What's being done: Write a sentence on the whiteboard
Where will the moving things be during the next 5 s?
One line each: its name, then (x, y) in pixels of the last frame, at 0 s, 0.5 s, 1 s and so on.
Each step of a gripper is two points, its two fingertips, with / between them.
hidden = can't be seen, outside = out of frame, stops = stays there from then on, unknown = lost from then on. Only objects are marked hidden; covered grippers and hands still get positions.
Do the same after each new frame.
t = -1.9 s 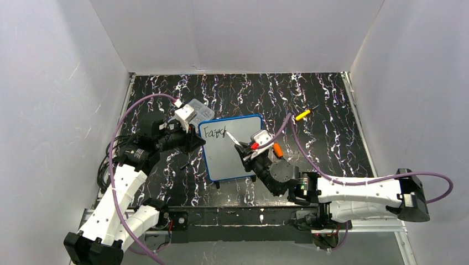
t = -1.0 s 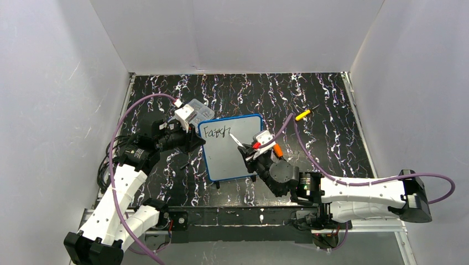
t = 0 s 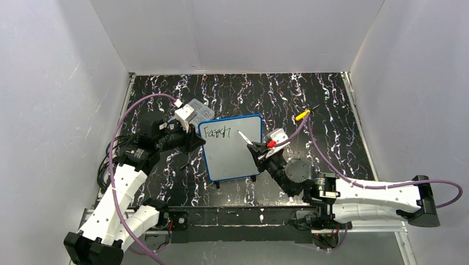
white marker: (249, 142) (249, 143) (251, 143) (249, 141) (251, 141) (251, 146) (251, 143) (254, 143) (255, 146) (243, 150) (225, 155)
robot's right gripper: (248, 144)/(250, 142) (249, 145)/(250, 144) (250, 145)/(252, 144) (248, 142)/(250, 141) (251, 140)/(253, 139) (250, 146)/(252, 145) (250, 145)/(252, 144) (254, 141)/(256, 140) (256, 147)/(257, 146) (242, 151)/(244, 150) (223, 156)/(224, 155)

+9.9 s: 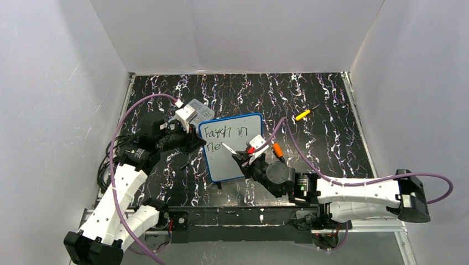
white marker: (234, 152) (234, 154) (236, 157) (237, 154) (237, 154) (238, 157) (240, 154) (244, 150) (249, 151) (246, 154) (250, 155)
robot's right gripper: (233, 153)/(234, 152) (233, 154)/(235, 153) (236, 157)/(237, 156) (236, 154)/(238, 152) (237, 154)/(238, 153) (237, 157)/(239, 155) (239, 154)/(241, 153) (243, 150)/(245, 149) (249, 153)/(250, 152) (246, 155)/(247, 153) (251, 156)/(252, 155)

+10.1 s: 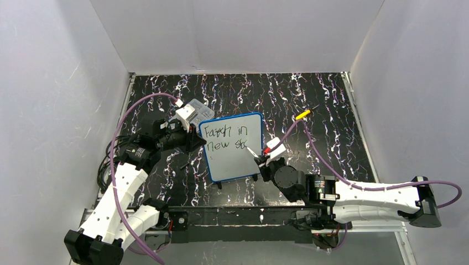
white marker: (256, 156) (256, 152) (257, 155) (258, 154) (259, 151) (260, 153) (260, 155) (261, 151) stops
robot's right gripper: (256, 157)/(258, 156) (256, 152)/(258, 151) (256, 157)/(258, 156) (259, 154)/(261, 153) (258, 151)/(260, 150) (260, 154)/(262, 153) (259, 156)/(261, 155) (261, 152)/(263, 151) (261, 153)/(262, 152) (263, 154)/(265, 154) (264, 151)/(266, 150)

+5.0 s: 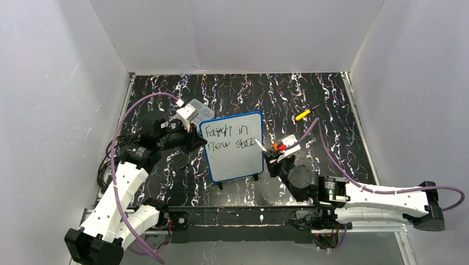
white marker: (265, 150) (262, 150) (263, 156) (267, 152) (266, 151) (268, 153) (268, 155) (268, 156) (267, 157) (264, 151) (254, 108)
robot's left gripper: (205, 140)/(207, 141) (205, 139)/(207, 141) (205, 139)/(207, 141) (205, 140)/(207, 141) (205, 140)/(207, 141) (206, 140)/(207, 141) (206, 140)/(207, 141) (206, 140)/(207, 141) (206, 140)/(207, 141) (203, 143)/(210, 149) (188, 149)/(204, 155)
robot's right gripper: (263, 151)/(265, 150) (262, 150)/(264, 149) (263, 157)/(265, 156) (267, 153)/(268, 152) (266, 151)/(268, 151) (268, 154)/(270, 153) (265, 157)/(267, 156) (266, 159)/(268, 158) (266, 158)/(268, 158) (264, 157)/(265, 156) (252, 107)/(254, 106)

